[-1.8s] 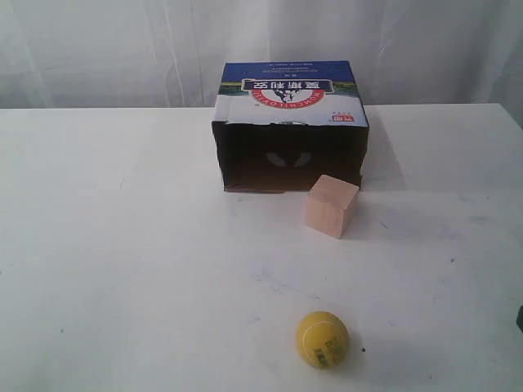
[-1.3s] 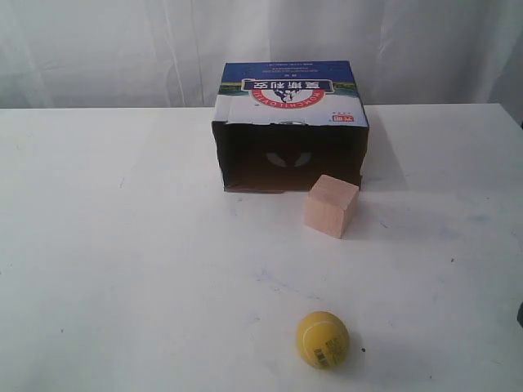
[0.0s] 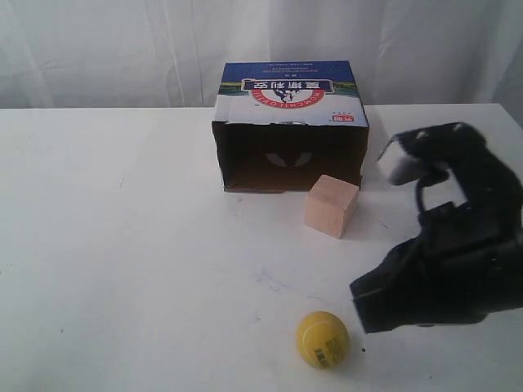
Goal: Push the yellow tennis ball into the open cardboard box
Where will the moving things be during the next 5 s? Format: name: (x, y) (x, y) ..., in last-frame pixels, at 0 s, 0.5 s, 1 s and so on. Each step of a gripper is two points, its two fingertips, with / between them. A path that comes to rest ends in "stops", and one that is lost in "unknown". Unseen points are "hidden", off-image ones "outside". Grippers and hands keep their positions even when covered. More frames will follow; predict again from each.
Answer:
yellow tennis ball: (323, 339) (323, 339) (318, 335) (312, 331) (307, 327) (302, 323) (295, 307) (282, 279) (273, 260) (270, 252) (275, 236)
robot's right gripper: (356, 299)/(356, 299) (325, 335)/(325, 335) (325, 335)/(326, 335) (320, 331)/(320, 331) (276, 255)/(276, 255) (294, 308)/(294, 308) (286, 312)/(286, 312) (290, 263)/(290, 263) (264, 253)/(264, 253) (255, 229)/(255, 229) (259, 238)/(259, 238)

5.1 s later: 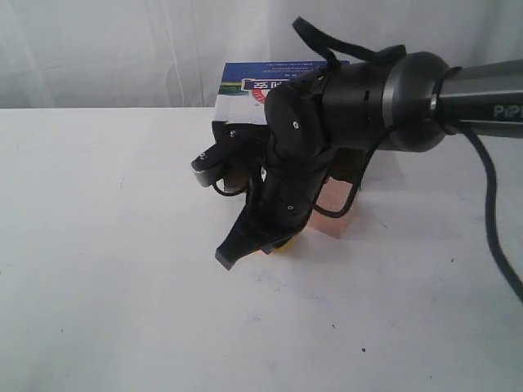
yellow tennis ball: (276, 233) hidden hidden hidden (272, 145) (271, 145) (258, 137) (248, 125) (246, 117) stops
robot's right gripper: (263, 247)/(263, 247) (271, 125)/(271, 125) (284, 198)/(284, 198) (264, 186)/(264, 186) (285, 184)/(285, 184) (364, 193)/(364, 193) (456, 239)/(456, 239) (507, 282)/(507, 282) outside outside outside

